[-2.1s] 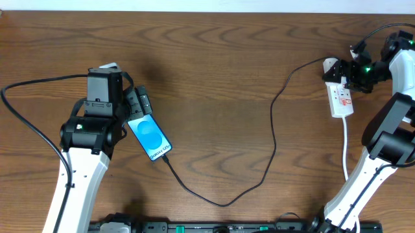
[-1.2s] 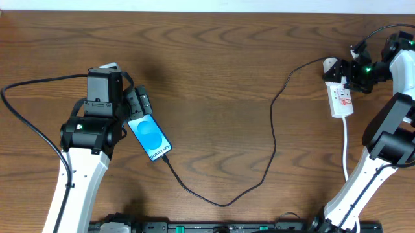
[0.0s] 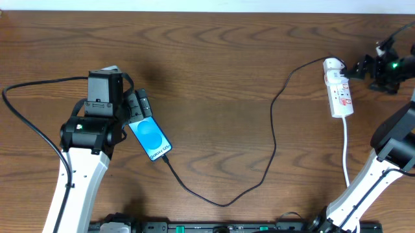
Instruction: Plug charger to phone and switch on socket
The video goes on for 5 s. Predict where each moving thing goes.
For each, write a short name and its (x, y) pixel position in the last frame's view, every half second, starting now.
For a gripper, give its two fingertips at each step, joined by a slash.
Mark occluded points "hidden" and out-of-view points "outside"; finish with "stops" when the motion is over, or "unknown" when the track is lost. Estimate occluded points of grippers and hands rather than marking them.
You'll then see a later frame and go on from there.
robot's left gripper: (110, 106)/(144, 98) (110, 106)/(144, 98) (110, 106)/(144, 98) (110, 106)/(144, 98) (110, 106)/(144, 98) (110, 106)/(144, 98) (110, 106)/(144, 98) (110, 106)/(144, 98) (108, 104)/(142, 95) (108, 106)/(141, 98) (102, 117)/(135, 110)
robot's right gripper: (347, 75)/(369, 87) (368, 55)/(396, 68) (366, 49)/(395, 61) stops

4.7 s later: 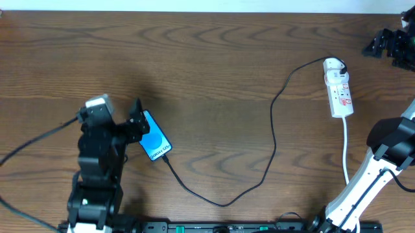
robot's left gripper: (106, 108)/(139, 101) (99, 122)/(132, 115) (98, 130)/(130, 124) (103, 136)/(136, 132) (103, 136)/(137, 133) (103, 136)/(137, 133) (103, 135)/(137, 133) stops

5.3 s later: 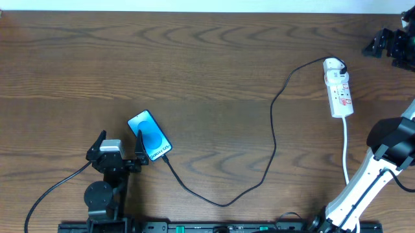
robot's right gripper: (366, 49)/(395, 61) (367, 49)/(395, 61) (359, 42)/(388, 50) (329, 47)/(358, 49) (304, 48)/(336, 40) (299, 67)/(335, 55) (302, 90)/(341, 79) (301, 118)/(342, 108) (300, 130)/(340, 121) (297, 136)/(334, 129) (304, 133)/(340, 133)

